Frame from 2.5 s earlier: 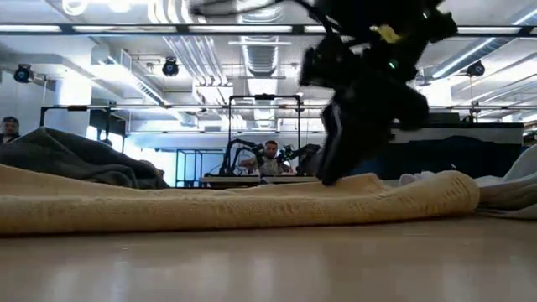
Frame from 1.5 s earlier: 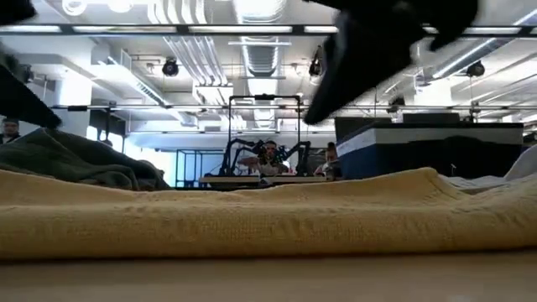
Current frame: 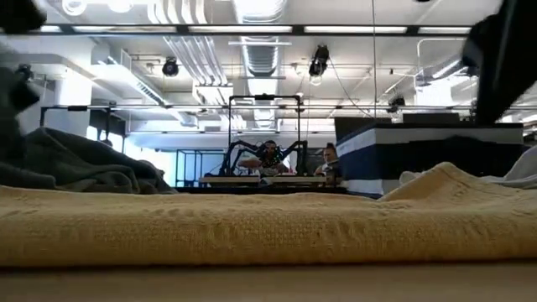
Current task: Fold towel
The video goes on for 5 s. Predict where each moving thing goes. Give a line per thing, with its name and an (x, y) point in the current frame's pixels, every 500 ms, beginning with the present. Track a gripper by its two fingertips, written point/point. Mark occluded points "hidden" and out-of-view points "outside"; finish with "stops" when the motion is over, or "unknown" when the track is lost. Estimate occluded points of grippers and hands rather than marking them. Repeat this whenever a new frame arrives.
yellow towel: (277, 225) (277, 230) (277, 228) (277, 233) (277, 237) (277, 239) (277, 238) (285, 215) (265, 182) (248, 177) (271, 183)
left gripper: (17, 168)/(23, 164) outside (105, 168)/(122, 164) (109, 215)/(119, 211) (92, 218)/(109, 214) (153, 174)/(161, 164) (176, 209)/(186, 204) (179, 215)/(190, 211) (157, 184)/(166, 179) (129, 174)/(139, 167) (163, 215)/(175, 210)
right gripper: (477, 122)/(485, 126) outside (522, 164)/(532, 168) (535, 189)/(535, 193) (456, 184)/(468, 190) (455, 187)/(468, 195) (455, 202)/(459, 183) (408, 141)/(424, 128) (327, 36)/(345, 32) (314, 57)/(330, 53) (340, 69)/(355, 62)

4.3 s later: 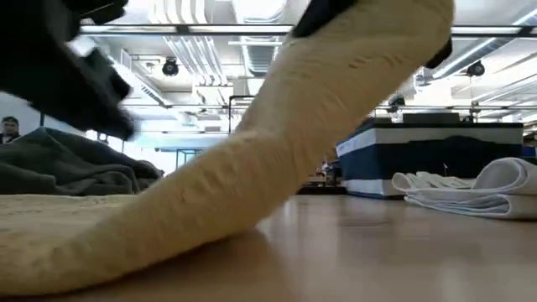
yellow towel: (235, 172) (268, 185) (276, 181) (257, 176) (235, 172) (185, 174) (134, 176) (76, 151) (38, 159) (35, 162) (35, 167)
left gripper: (126, 140)/(134, 132) (134, 225)/(146, 220) (207, 200)/(218, 196) (127, 206)/(139, 202) (23, 218)/(37, 212) (18, 168)/(31, 163) (13, 118)/(26, 113) outside outside outside outside
right gripper: (292, 35)/(309, 35) (347, 89)/(361, 80) (330, 39)/(346, 35) (300, 35)/(316, 34) (268, 38)/(284, 40) (191, 46)/(207, 52) (115, 55)/(130, 63) (76, 0)/(92, 0) (0, 4)/(0, 17) (0, 15)/(0, 27) (0, 38)/(0, 50)

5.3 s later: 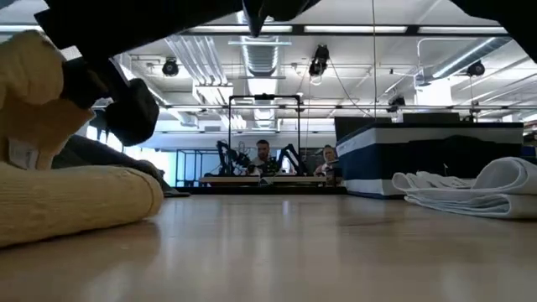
yellow towel: (38, 172) (39, 170) (40, 171) (41, 182) (42, 207) (42, 207) (35, 211) (71, 212) (118, 214) (154, 215) (151, 215)
left gripper: outside outside outside outside outside outside outside outside outside (20, 166)/(33, 158) (2, 116)/(8, 108)
right gripper: (0, 63)/(0, 75) (0, 55)/(0, 70) (0, 55)/(2, 82) (0, 44)/(3, 74) (0, 17)/(0, 29) (4, 69)/(8, 76) (31, 174)/(41, 178) (78, 209)/(91, 212) (128, 224)/(141, 230) (174, 196)/(190, 209) (221, 61)/(247, 94)

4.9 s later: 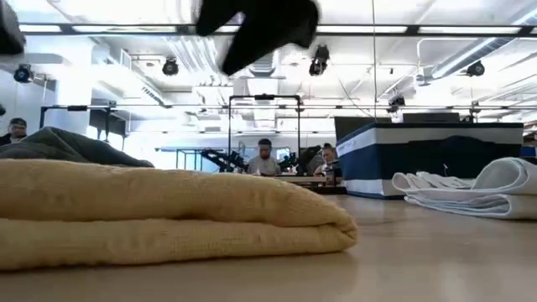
yellow towel: (151, 215) (151, 215) (147, 215) (127, 216) (113, 216) (113, 216) (145, 208) (309, 179) (429, 157) (478, 161) (488, 167)
left gripper: (0, 119)/(5, 111) (8, 102)/(18, 96) (9, 116)/(17, 110) (8, 172)/(16, 166) (0, 172)/(7, 168) (0, 172)/(7, 168) (15, 115)/(25, 109) (14, 136)/(26, 127) (13, 144)/(25, 134) stops
right gripper: (200, 34)/(225, 74) (306, 172)/(337, 175) (252, 169)/(303, 211) (217, 174)/(260, 212) (202, 180)/(242, 214) (182, 176)/(235, 214) (258, 190)/(277, 209) (355, 149)/(364, 149) (456, 100)/(465, 97) (521, 108)/(524, 107) (535, 120)/(535, 122)

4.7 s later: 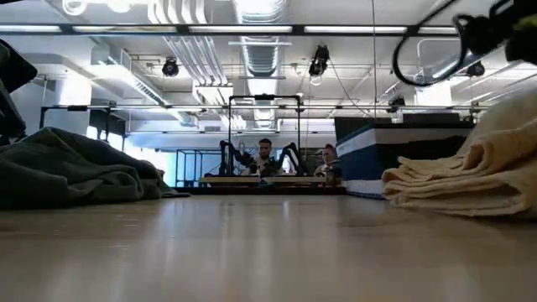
dark green towel: (71, 172) (71, 172) (71, 172) (71, 172) (71, 172) (71, 172) (71, 172) (71, 174) (80, 176) (86, 149) (92, 122)
left gripper: (13, 144)/(25, 134) (13, 145)/(25, 135) (13, 147)/(26, 137) (16, 138)/(28, 128) (29, 88)/(39, 82) (102, 102)/(114, 99) (84, 155)/(99, 151) (77, 178)/(87, 176) (105, 172)/(117, 169) outside outside
right gripper: (535, 126)/(535, 126) (535, 115)/(535, 120) (535, 105)/(535, 114) (505, 86)/(516, 104) (342, 35)/(411, 80) (191, 71)/(216, 122) (213, 147)/(237, 168) (222, 206)/(231, 220) (264, 87)/(268, 121) (218, 104)/(224, 128) (172, 122)/(180, 134)

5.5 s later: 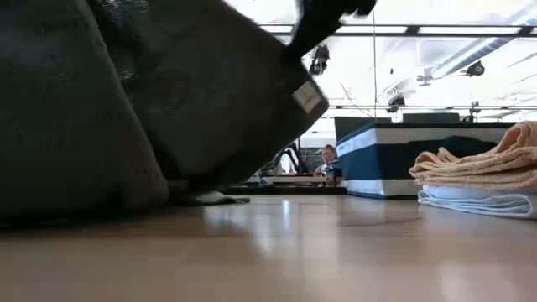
dark green towel: (134, 109) (193, 134) (203, 208) (206, 222) (189, 197) (226, 206) (245, 208) (252, 211) (256, 215) (246, 214) (234, 216)
left gripper: outside (80, 42)/(105, 38) (15, 76)/(27, 73) (4, 176)/(21, 172) outside (0, 86)/(7, 81) outside outside (52, 141)/(61, 138) (21, 172)/(25, 168) outside
right gripper: (283, 57)/(290, 61) (422, 124)/(435, 126) (416, 79)/(445, 64) (294, 130)/(310, 133) (420, 210)/(457, 218) (286, 152)/(304, 157) (271, 157)/(281, 159) (310, 170)/(318, 169) (261, 162)/(268, 164) (309, 195)/(322, 196) (316, 204)/(331, 204)

